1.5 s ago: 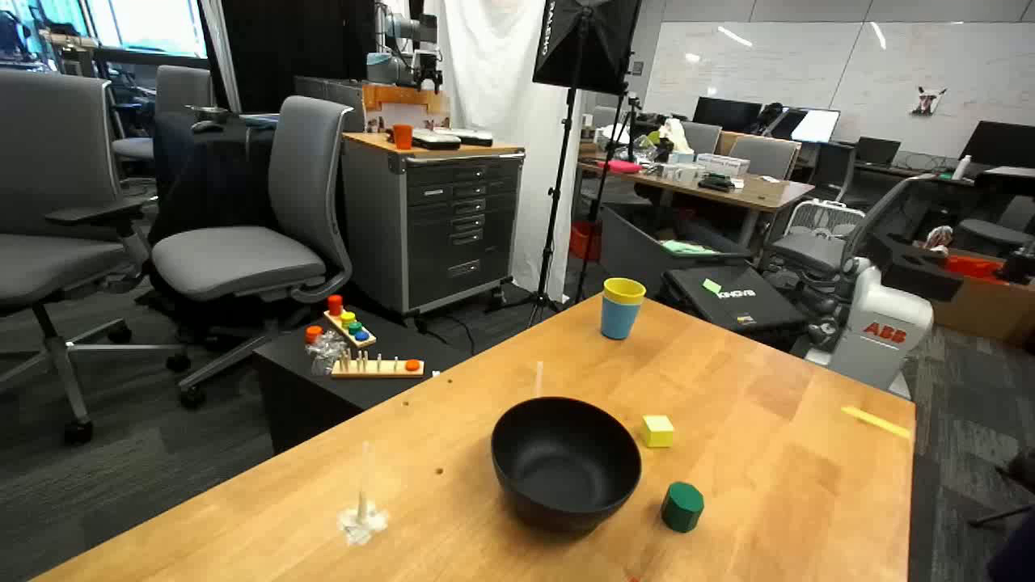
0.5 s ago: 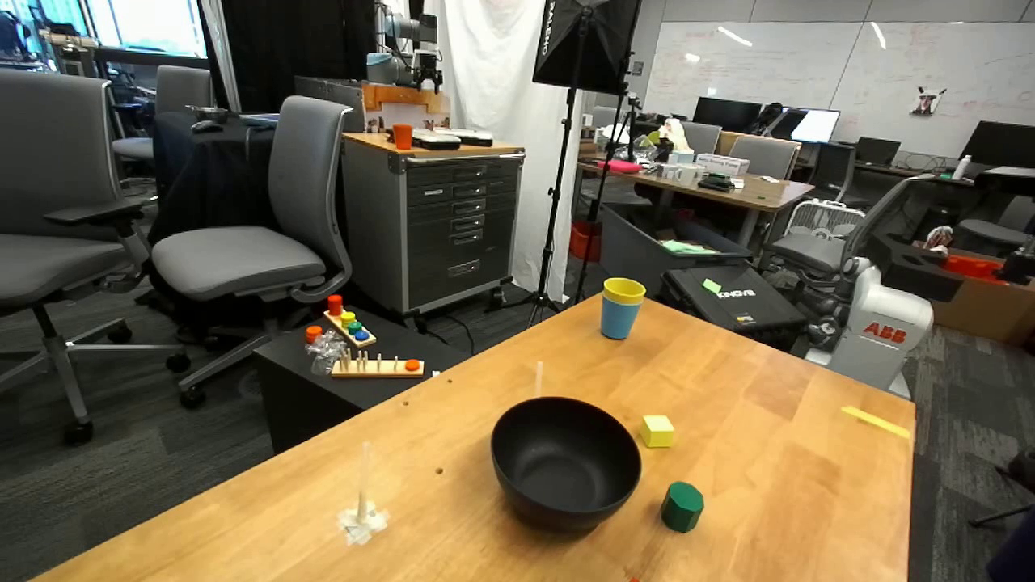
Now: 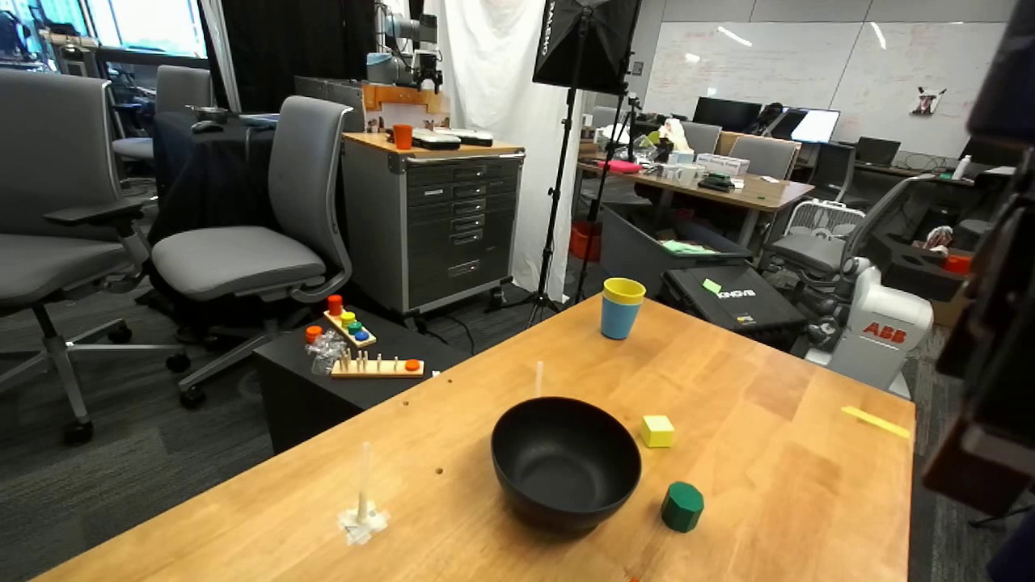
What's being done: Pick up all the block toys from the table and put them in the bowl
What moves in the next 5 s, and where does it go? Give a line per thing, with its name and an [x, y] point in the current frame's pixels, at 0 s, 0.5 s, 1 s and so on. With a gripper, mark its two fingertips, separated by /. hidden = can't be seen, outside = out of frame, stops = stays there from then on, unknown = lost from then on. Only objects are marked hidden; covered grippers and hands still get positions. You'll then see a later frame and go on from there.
gripper: [955, 373]/[952, 482] [849, 453]/[787, 547] [775, 483]/[698, 561] [717, 480]/[646, 555] [674, 499]/[607, 575] [683, 494]/[624, 558] [699, 526]/outside [687, 552]/outside [671, 570]/outside outside outside

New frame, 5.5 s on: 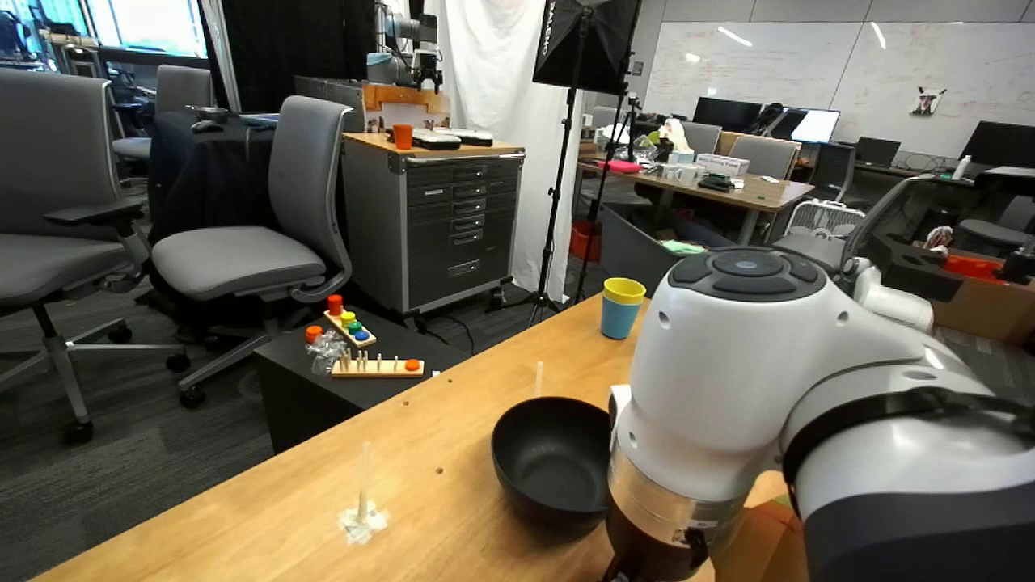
red cube block: hidden hidden hidden hidden [613, 464] [628, 450] [580, 485] [546, 490] [555, 475] stops
black bowl: [566, 462] [566, 462] [566, 462] [566, 462] [566, 462] [566, 462] [566, 462] [559, 474] stops
gripper: [646, 580]/outside outside outside outside [619, 469]/[595, 494] [635, 437]/[614, 458] [589, 488]/[568, 506] [554, 472]/[514, 501] [559, 449]/[498, 491] [625, 413]/[571, 463] [735, 407]/[697, 458]

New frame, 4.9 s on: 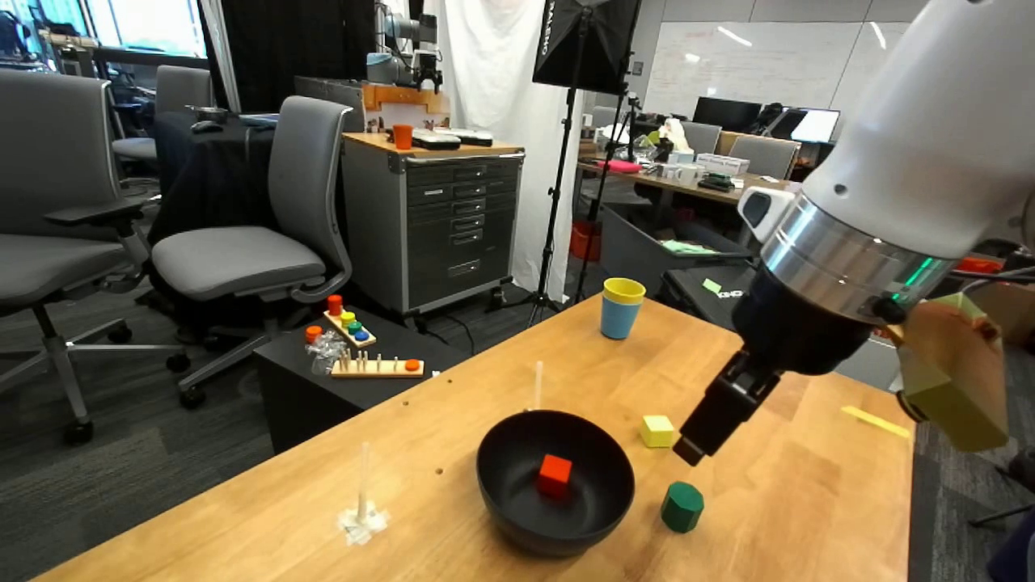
gripper: [724, 404]/[685, 454] [772, 437]/[741, 494] [774, 437]/[742, 495] [756, 428]/[722, 480] [732, 438]/[696, 489] [725, 459]/[689, 511] [712, 462]/[674, 511] [712, 466]/[675, 516] [712, 466]/[676, 516] [712, 471]/[676, 521] [704, 493]/[678, 527]

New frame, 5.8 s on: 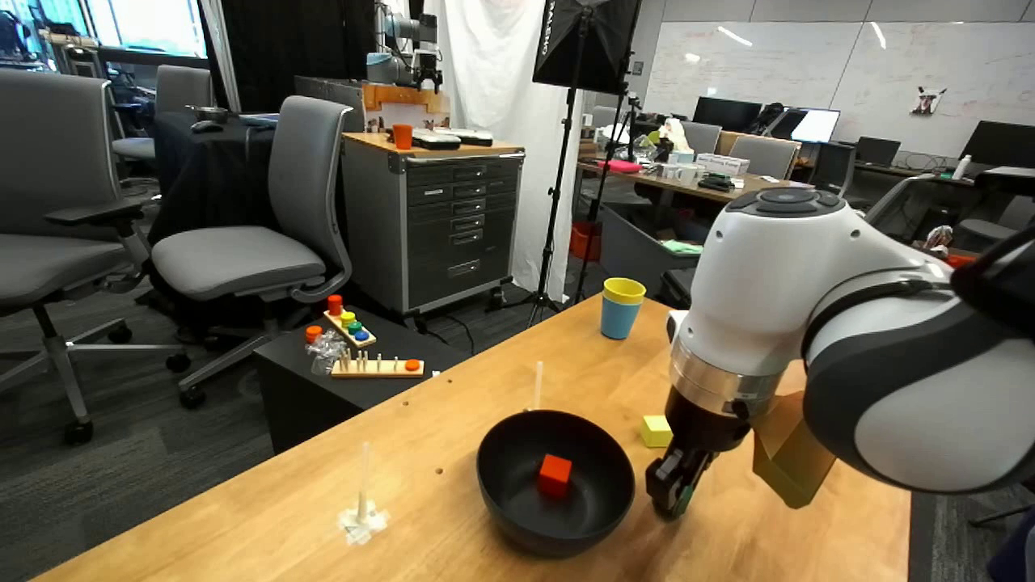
green cylinder block: [673, 496] [656, 437] [623, 435] [603, 484] [597, 495] stops
gripper: [684, 486]/[665, 508] [666, 431]/[647, 452] [634, 427]/[610, 447] [616, 480]/[589, 498] [608, 499]/[578, 516] [611, 485]/[551, 514] [599, 446]/[536, 469] [629, 358]/[571, 375] [695, 335]/[641, 353] [717, 370]/[661, 383] [719, 398]/[658, 400]

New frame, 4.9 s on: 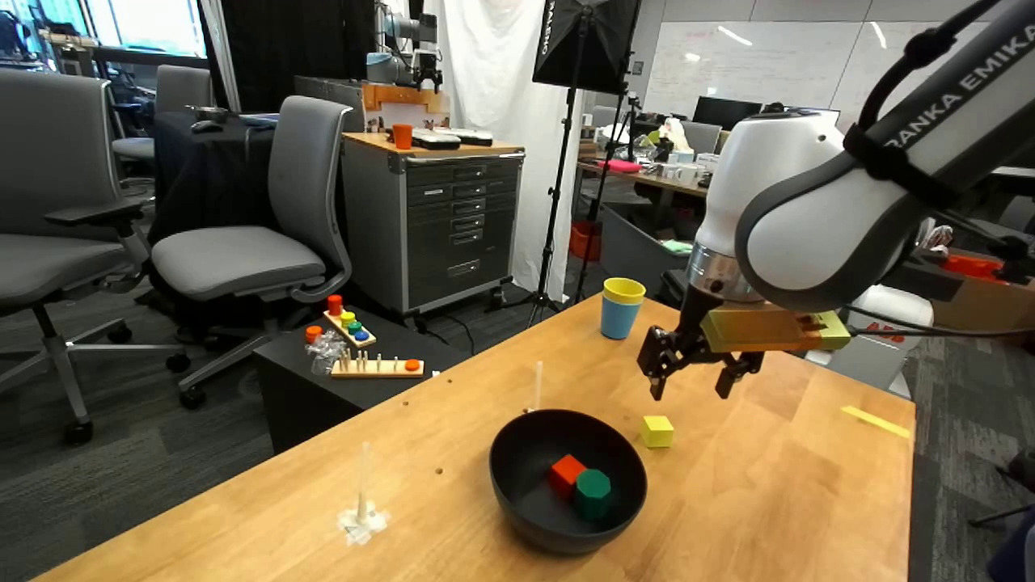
yellow cube block: [657, 430] [657, 430] [657, 430] [657, 430] [657, 430] [650, 423] [624, 399] [608, 412] [603, 453] [598, 493] [578, 499]
gripper: [719, 393]/[659, 396] [705, 413]/[644, 413] [693, 430]/[634, 433] [685, 428]/[627, 431] [676, 436]/[635, 438] [659, 430]/[636, 431] [632, 400]/[608, 401] [608, 409]/[581, 411] [598, 460]/[569, 463] [602, 498]/[573, 502] [610, 508]/[566, 516]

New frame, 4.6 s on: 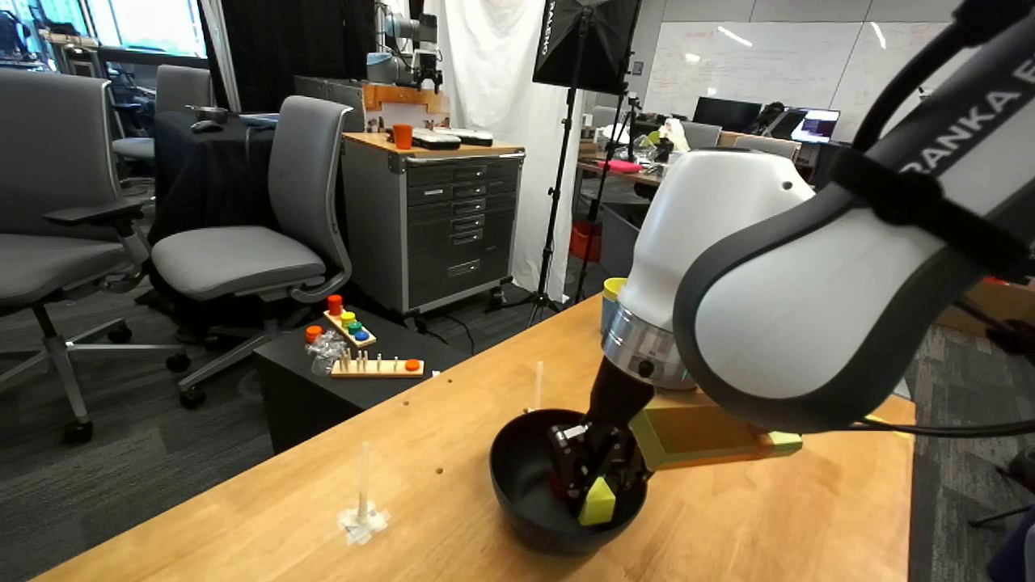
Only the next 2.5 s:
yellow cube block: [597, 501] [574, 498] [551, 495] [539, 493] stops
gripper: [603, 504]/[574, 508] [612, 503]/[560, 512] [612, 452]/[543, 462] [721, 440]/[670, 475] [734, 442]/[684, 480] unknown

